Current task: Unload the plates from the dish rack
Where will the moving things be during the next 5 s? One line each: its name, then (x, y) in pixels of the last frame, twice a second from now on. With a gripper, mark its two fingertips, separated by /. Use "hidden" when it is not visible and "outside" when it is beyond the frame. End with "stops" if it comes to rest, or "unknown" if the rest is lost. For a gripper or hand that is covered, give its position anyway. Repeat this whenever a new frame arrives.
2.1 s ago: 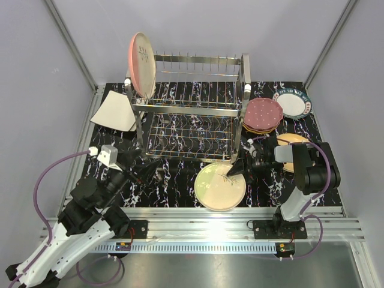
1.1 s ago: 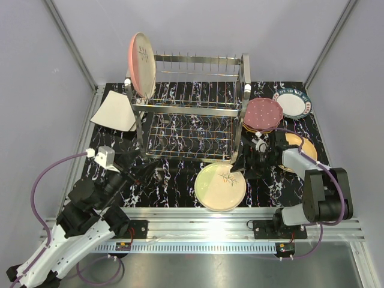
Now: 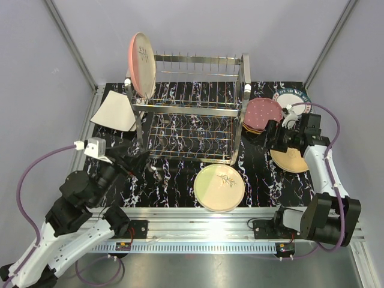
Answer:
pink and cream plate: (142, 66) (142, 66) (142, 66) (142, 66) (142, 66) (142, 66) (143, 64) (144, 57) (147, 47) (156, 49) (184, 92)
robot's left gripper: (129, 145)/(149, 150) (120, 127)/(145, 130) (120, 116)/(147, 119) (120, 97)/(147, 97) (122, 77)/(142, 75) (132, 72)/(140, 72) (136, 68)/(139, 68) (134, 50)/(138, 50) (132, 39)/(135, 39) (137, 44)/(140, 44) (169, 87)/(170, 87)
robot's right gripper: (252, 143)/(265, 146) (253, 143)/(268, 138) (253, 146)/(267, 137) (254, 147)/(269, 137) (254, 149)/(268, 139) (254, 149)/(268, 139) (254, 149)/(268, 139) (254, 149)/(268, 140) (254, 149)/(268, 140) (254, 150)/(268, 139) (251, 158)/(259, 143)

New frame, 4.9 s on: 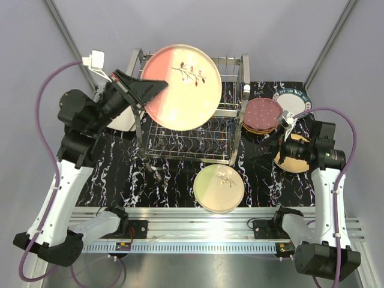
pink and cream plate: (181, 87) (203, 127) (215, 144) (215, 144) (214, 145) (216, 148) (217, 155) (218, 168) (219, 178) (222, 182) (223, 185)
robot's left gripper: (164, 81)/(165, 81) (190, 118)/(191, 117) (204, 133)/(205, 133) (203, 132)/(204, 133) (204, 134)/(205, 134) (205, 136)/(206, 136) (196, 131)/(203, 135) (145, 128)/(162, 137) (114, 133)/(135, 141) (110, 137)/(131, 144) (113, 138)/(134, 145)
robot's right gripper: (250, 158)/(259, 144) (251, 155)/(253, 144) (252, 151)/(254, 141) (253, 152)/(253, 142) (245, 154)/(244, 146) (235, 147)/(234, 145) (235, 153)/(235, 152) (234, 167)/(234, 167) (234, 176)/(235, 177) (237, 181)/(239, 182) (237, 185)/(238, 186)

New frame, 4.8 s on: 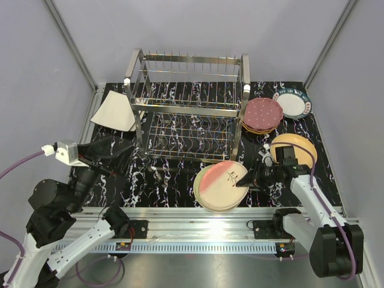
robot's left gripper: (112, 138)/(133, 145) (114, 138)/(135, 145) (115, 138)/(136, 145) (115, 138)/(135, 145) (115, 138)/(135, 145) (119, 136)/(139, 143) (123, 137)/(143, 143) (123, 138)/(143, 143) (124, 139)/(143, 144) (114, 144)/(137, 147) (107, 141)/(132, 139)
robot's right gripper: (237, 185)/(238, 186) (236, 185)/(238, 187) (235, 185)/(237, 187) (232, 179)/(239, 187) (230, 177)/(239, 186) (227, 179)/(238, 187) (224, 175)/(237, 181) (228, 176)/(242, 182) (232, 173)/(249, 178) (250, 147)/(270, 146) (276, 130)/(298, 129)

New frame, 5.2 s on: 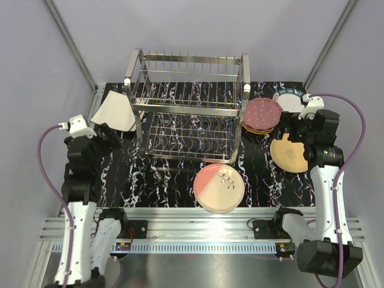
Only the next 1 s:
robot's left gripper: (93, 141)/(115, 133) (91, 156)/(111, 145) (94, 153)/(115, 144)
robot's right gripper: (276, 127)/(299, 127) (282, 124)/(305, 128) (295, 123)/(317, 132)

